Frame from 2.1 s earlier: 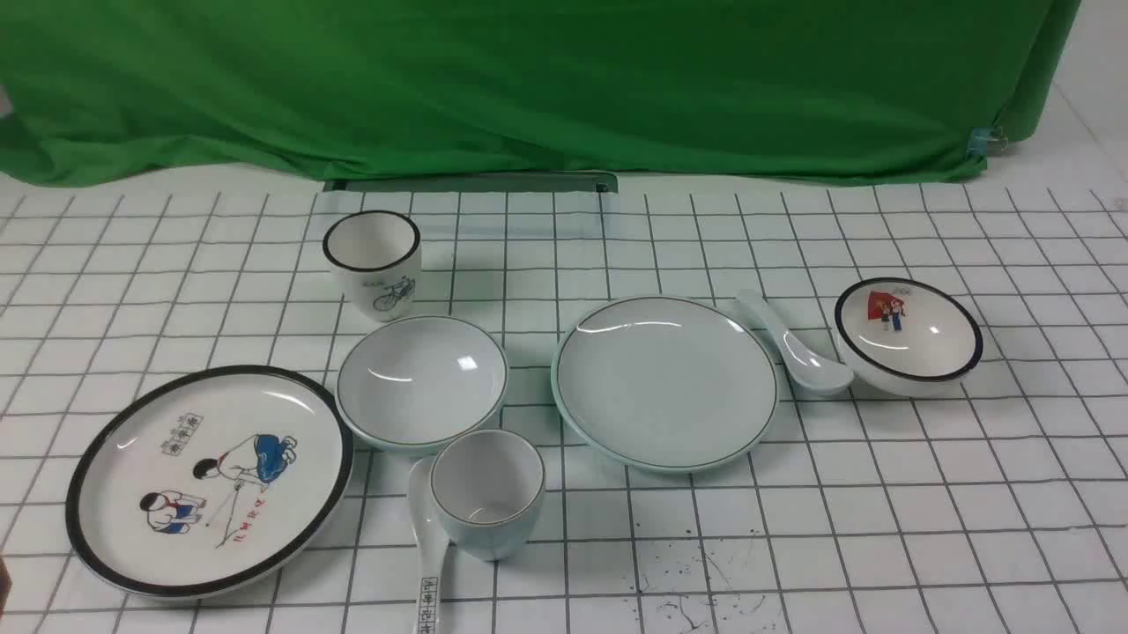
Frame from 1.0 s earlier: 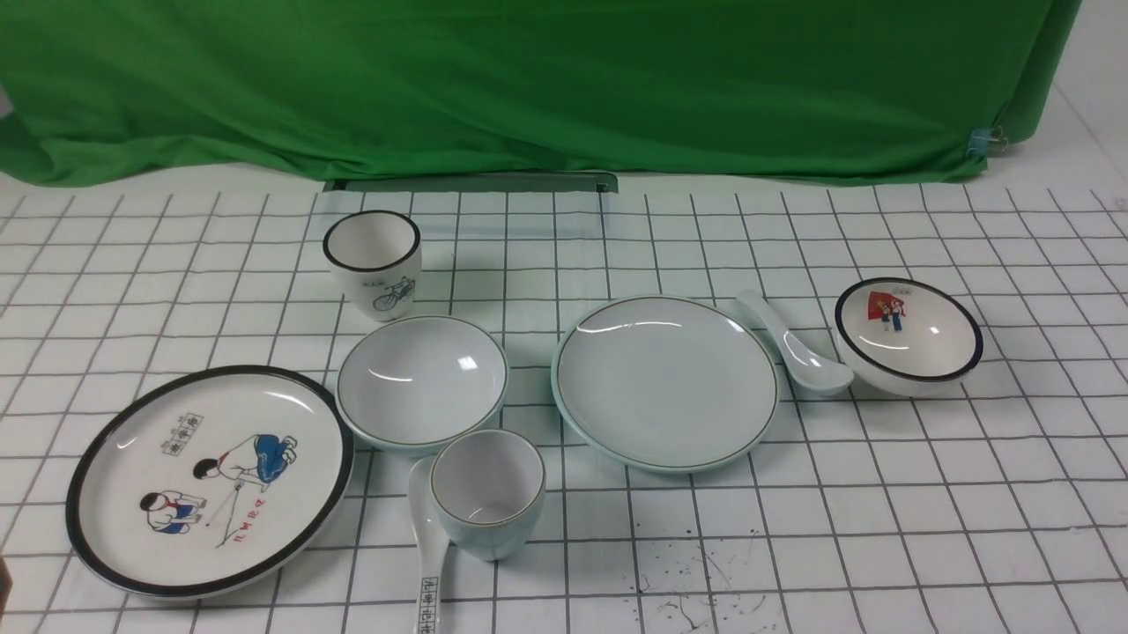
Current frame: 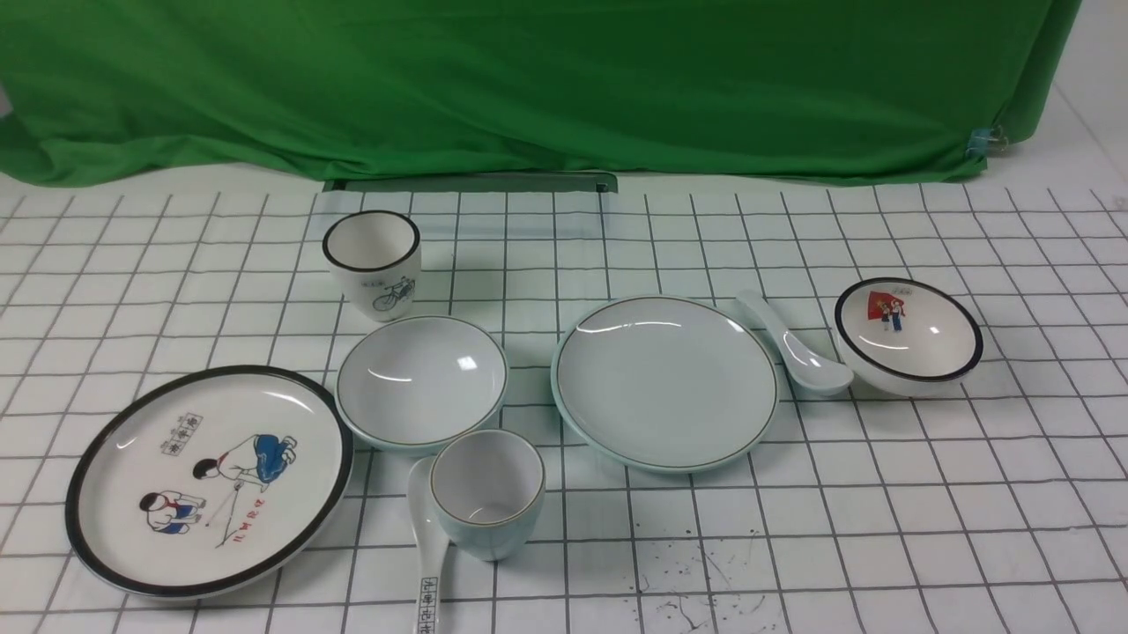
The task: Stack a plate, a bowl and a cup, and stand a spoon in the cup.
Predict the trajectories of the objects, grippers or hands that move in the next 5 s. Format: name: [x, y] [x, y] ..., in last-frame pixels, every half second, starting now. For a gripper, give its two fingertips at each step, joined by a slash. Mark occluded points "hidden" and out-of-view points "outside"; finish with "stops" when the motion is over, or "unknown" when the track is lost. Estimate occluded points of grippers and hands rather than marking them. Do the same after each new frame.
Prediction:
pale blue bowl: [421, 386] [421, 386] [421, 386] [421, 386] [421, 386] [421, 386] [421, 386] [421, 373] [573, 286] [689, 336] [677, 367]
robot's left gripper: outside outside outside [190, 431]/[201, 435] [294, 333]/[359, 348] [334, 361]/[385, 367] [352, 359]/[372, 362] [356, 345]/[360, 346] [528, 246]/[532, 247] [622, 316]/[625, 317] [611, 340]/[622, 341]
robot's right gripper: outside outside outside [999, 504]/[1000, 502] [953, 452]/[955, 451] [935, 409]/[936, 408] [934, 407]/[935, 406] [934, 408]/[936, 407] [1009, 321]/[1010, 320] [1096, 319]/[1098, 318] [1102, 309]/[1104, 307]

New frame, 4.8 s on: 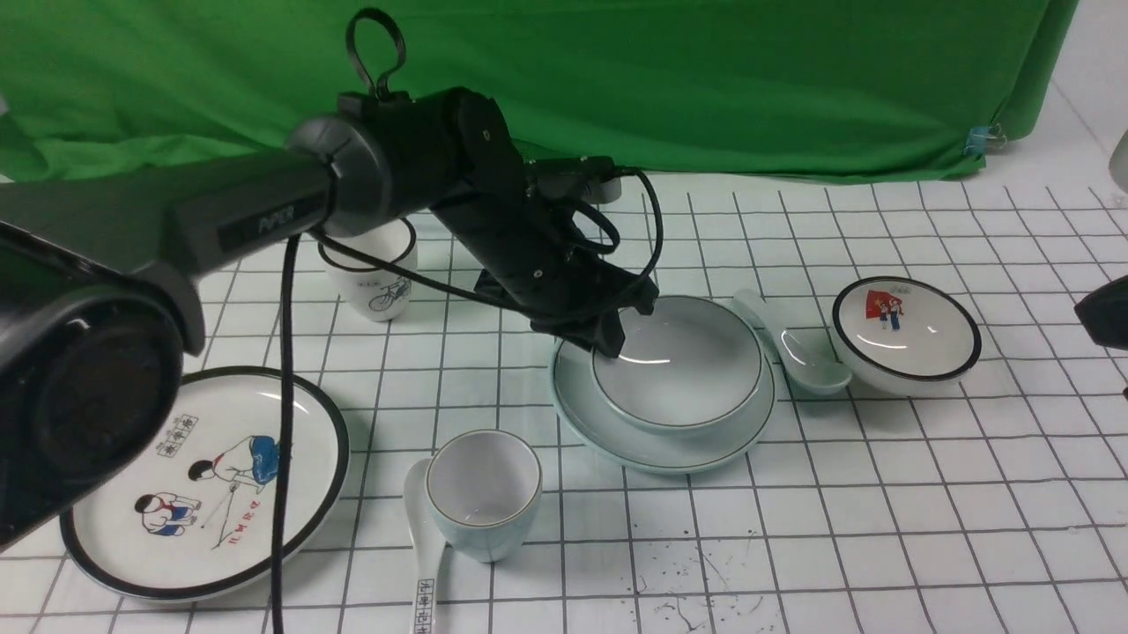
pale blue cup: [487, 495] [487, 495] [487, 495] [500, 470] [513, 446] [555, 361] [663, 303] [671, 345] [679, 344] stops
robot's left gripper: [614, 346]/[618, 347] [596, 320]/[640, 326] [484, 162]/[552, 191] [401, 452]/[465, 489] [434, 469]/[484, 503] [514, 348]/[519, 351] [637, 286]/[642, 288] [643, 331]/[649, 333] [624, 267]/[680, 294] outside/[547, 8] [403, 184]/[403, 184]
robot's right gripper: [1101, 310]/[1102, 308] [1102, 309]/[1104, 307] [1104, 312]/[1106, 310] [1099, 299]/[1102, 297] [1098, 298]/[1102, 295] [1098, 298]/[1102, 295] [1099, 298]/[1102, 295] [1106, 293]/[1109, 291] outside [1066, 176]/[1068, 175] [785, 237]/[815, 213]

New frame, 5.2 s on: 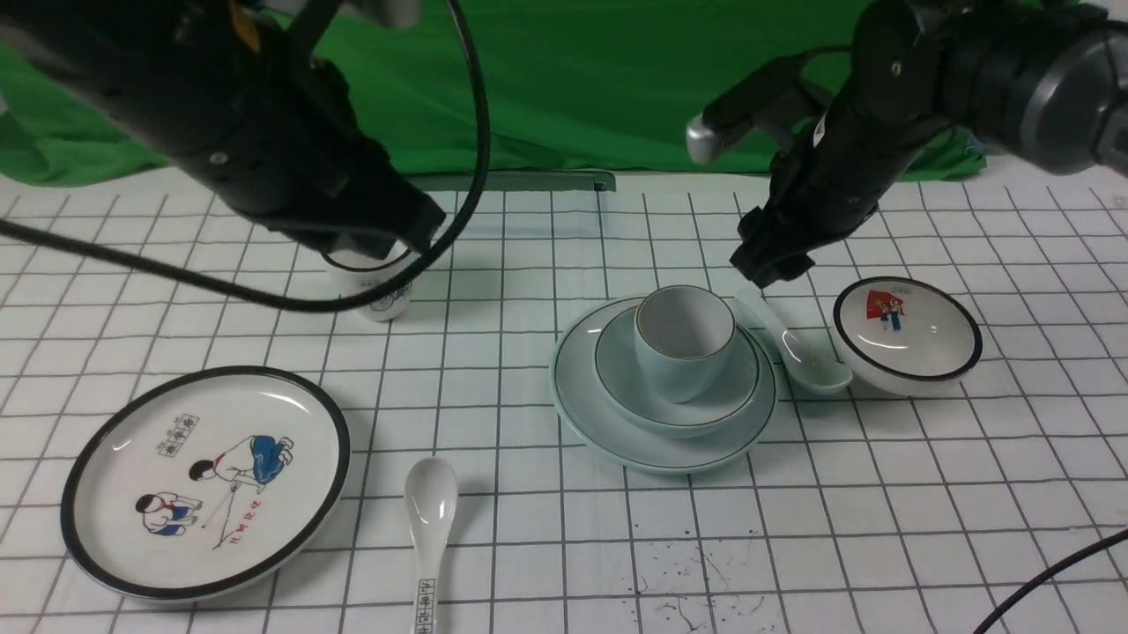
robot's left gripper: [381, 238]/[381, 238] [387, 243]/[388, 243] [391, 235]/[391, 236] [398, 221]/[399, 221] [532, 278]/[532, 279] [713, 224]/[729, 231] [646, 272]/[716, 298] [658, 292]/[671, 298] [632, 281]/[661, 297] [552, 60]/[604, 93] [561, 75]/[562, 76]
robot's right gripper: [755, 275]/[793, 242] [742, 311]/[779, 282] [751, 324]/[790, 298] [743, 287]/[784, 263] [792, 252]/[834, 222] [1078, 85]/outside [1088, 98]/outside [1087, 96]/outside [1080, 112]/outside [945, 224]/[947, 224] [796, 310]/[797, 309]

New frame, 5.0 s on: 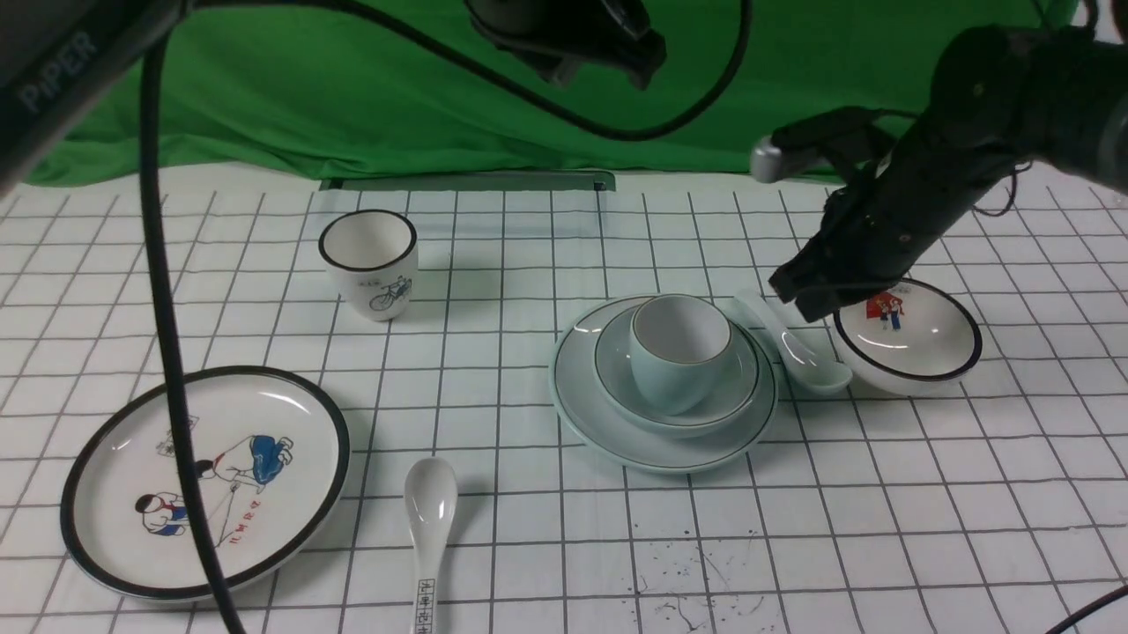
pale blue spoon: [795, 347] [796, 346] [798, 345] [798, 345] [792, 345] [795, 344] [824, 310] [828, 296] [793, 322] [773, 343] [783, 343]
black-rimmed bowl with red picture: [906, 336] [922, 337] [953, 339] stops
robot's left gripper: [562, 70]/[563, 71] [542, 80]/[543, 81] [541, 80]/[542, 81] [542, 81]/[543, 81] [554, 87]/[555, 88] [551, 87]/[552, 88] [550, 87]/[551, 88] [554, 89]/[555, 90] [561, 92]/[563, 93] stops
robot's right gripper: [802, 309]/[803, 308] [810, 317]/[811, 316] [856, 312]/[857, 311] [789, 298]/[824, 282] [770, 325]/[802, 306] [761, 332]/[793, 312] [773, 325]/[788, 316] [821, 264]/[841, 257] [739, 331]/[759, 325] [737, 324]/[756, 319] [749, 323]/[769, 319]

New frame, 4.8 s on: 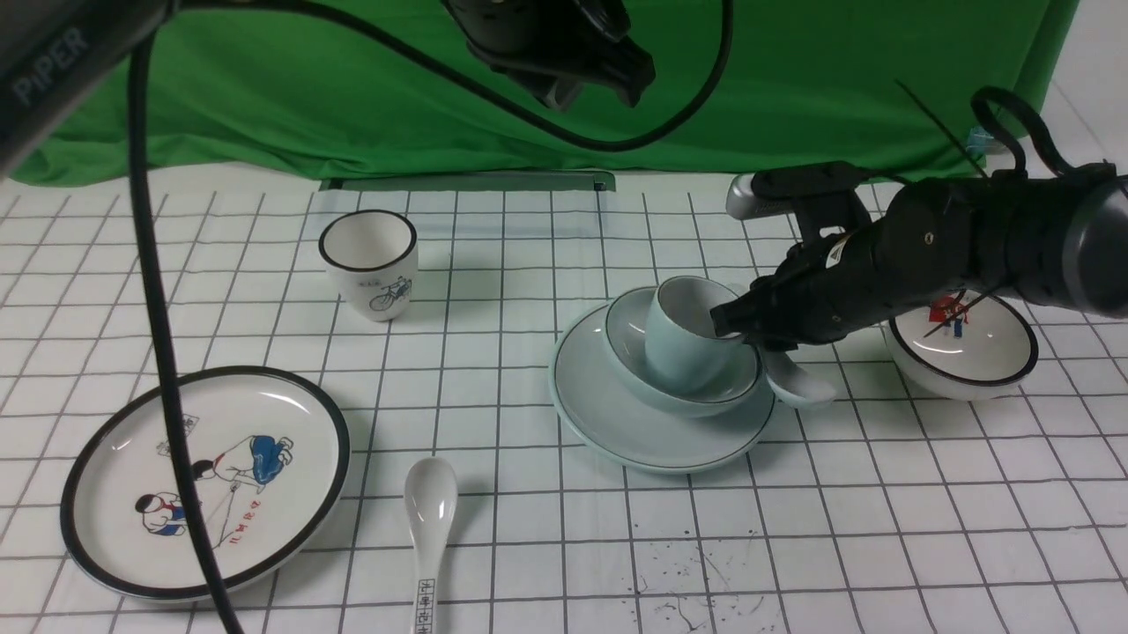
pale blue bowl: [682, 354] [679, 358] [676, 350] [654, 356] stops
pale blue cup: [691, 333] [684, 336] [684, 328] [670, 336] [659, 335] stops
pale blue spoon: [779, 350] [791, 329] [775, 347] [772, 335] [785, 338] [772, 345] [775, 312] [767, 345] [748, 353] stops
robot's left gripper: [563, 93]/[564, 94] [563, 93]/[564, 94] [563, 93]/[564, 94] [563, 93]/[564, 94] [563, 93]/[564, 94] [563, 93]/[564, 94] [563, 93]/[564, 94] [563, 93]/[564, 94] [564, 94]/[565, 94] [558, 77]/[559, 78] [339, 66]/[341, 67]
robot's right gripper: [746, 331]/[766, 326] [755, 309]/[775, 303] [746, 327]/[765, 321] [734, 308]/[754, 301] [757, 310]/[776, 304] [741, 323]/[761, 319] [741, 285]/[761, 281] [734, 321]/[756, 317] [731, 322]/[759, 318] [826, 157]/[827, 156] outside

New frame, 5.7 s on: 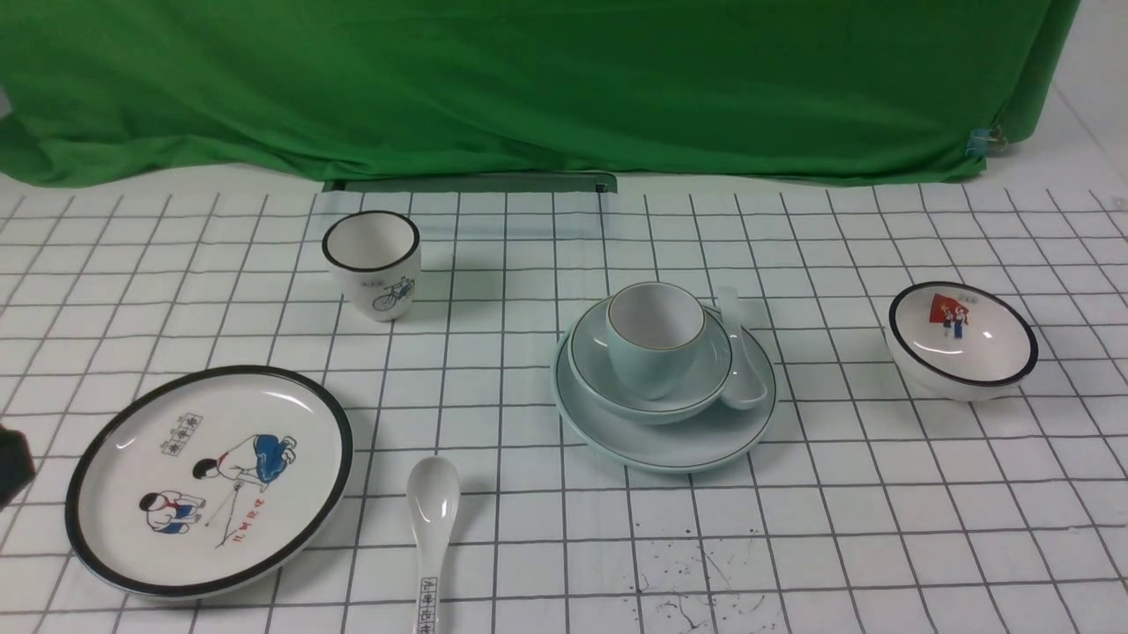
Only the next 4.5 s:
robot's left gripper: [7, 453]/[9, 454] outside outside outside outside outside outside [35, 489]/[38, 490] outside outside

